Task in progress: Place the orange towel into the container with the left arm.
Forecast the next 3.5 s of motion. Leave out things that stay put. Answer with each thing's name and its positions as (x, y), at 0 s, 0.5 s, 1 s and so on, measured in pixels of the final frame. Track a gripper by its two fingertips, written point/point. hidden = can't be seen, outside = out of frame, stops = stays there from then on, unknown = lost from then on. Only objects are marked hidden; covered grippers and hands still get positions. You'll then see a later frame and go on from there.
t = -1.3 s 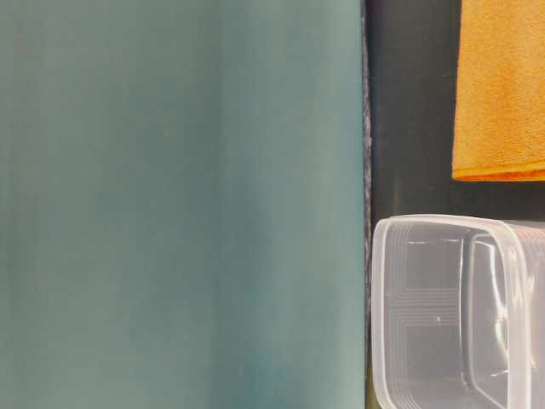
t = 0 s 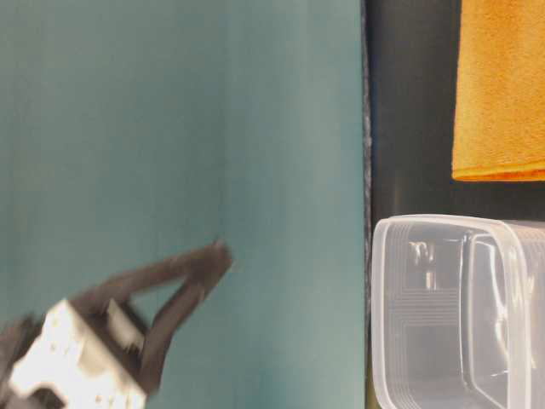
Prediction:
folded orange towel: (502, 89) (502, 89) (502, 89) (462, 100) (364, 128) (267, 155) (265, 256) (297, 318)
black and white robot gripper: (222, 245)/(230, 258) (357, 89)/(362, 101) (471, 6)/(475, 19) outside outside (204, 166)/(206, 176) (241, 266)/(242, 276) (273, 331)/(274, 342)

